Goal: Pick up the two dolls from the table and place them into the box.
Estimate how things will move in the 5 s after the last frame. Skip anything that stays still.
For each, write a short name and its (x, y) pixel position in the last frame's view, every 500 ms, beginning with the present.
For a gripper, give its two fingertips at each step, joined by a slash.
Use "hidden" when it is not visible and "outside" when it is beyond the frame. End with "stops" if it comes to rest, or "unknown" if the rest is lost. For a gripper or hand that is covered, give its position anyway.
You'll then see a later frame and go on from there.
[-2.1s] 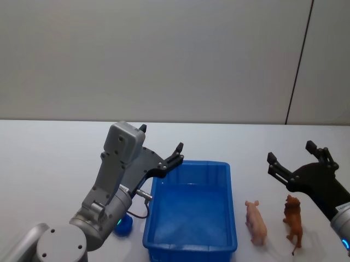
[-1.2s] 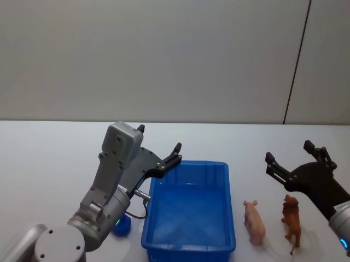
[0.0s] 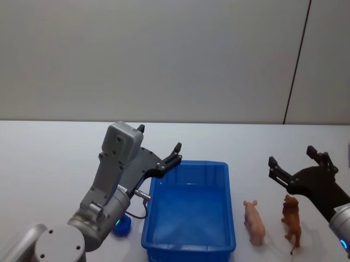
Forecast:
brown toy lion: (292, 221) (292, 221) (292, 221) (292, 221) (292, 220) (294, 215) (275, 211) (241, 210) (207, 208) (174, 213) (174, 210)
robot's right gripper: (270, 162)/(306, 151) (277, 181)/(313, 172) (285, 205)/(320, 197) (281, 219)/(315, 213) (279, 223)/(300, 219) (287, 223)/(299, 221) (282, 202)/(294, 199) (257, 183)/(268, 179) (219, 180)/(230, 174) (183, 190)/(206, 174) (192, 190)/(221, 173)

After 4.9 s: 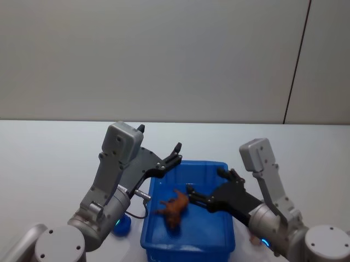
pink toy pig: (255, 223) (255, 223) (255, 223) (255, 223) (255, 221) (253, 213) (252, 205) (244, 190) (209, 185) (198, 222) (197, 231)
robot's right gripper: (188, 190)/(216, 173) (217, 192)/(249, 178) (247, 204)/(281, 193) (251, 217)/(285, 206) (243, 227)/(275, 215) (246, 229)/(264, 222) (249, 224)/(262, 219) (238, 200)/(251, 194) (207, 190)/(220, 183) (179, 200)/(203, 186) (194, 194)/(226, 179)

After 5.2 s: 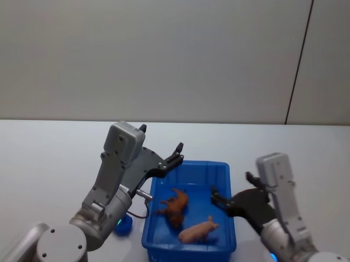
robot's left gripper: (141, 126)/(176, 144) (141, 126)/(176, 144) (139, 128)/(174, 144) (120, 142)/(156, 152) (102, 166)/(137, 171) (95, 188)/(129, 193) (96, 203)/(129, 208) (98, 208)/(130, 213) (102, 209)/(133, 215) (111, 209)/(133, 214) (118, 211)/(127, 213)
robot's right gripper: (211, 190)/(243, 177) (246, 189)/(281, 179) (258, 189)/(294, 180) (261, 189)/(298, 181) stops

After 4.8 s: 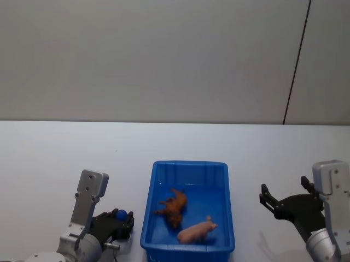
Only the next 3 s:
blue toy duck: (121, 223) (119, 217) (121, 187) (160, 200) (199, 213) (214, 218) (214, 218)
robot's left gripper: (116, 211)/(129, 214) (118, 206)/(125, 207) (120, 177)/(126, 178) (141, 156)/(147, 159) (165, 147)/(183, 157) (180, 143)/(207, 160) (186, 142)/(213, 159)

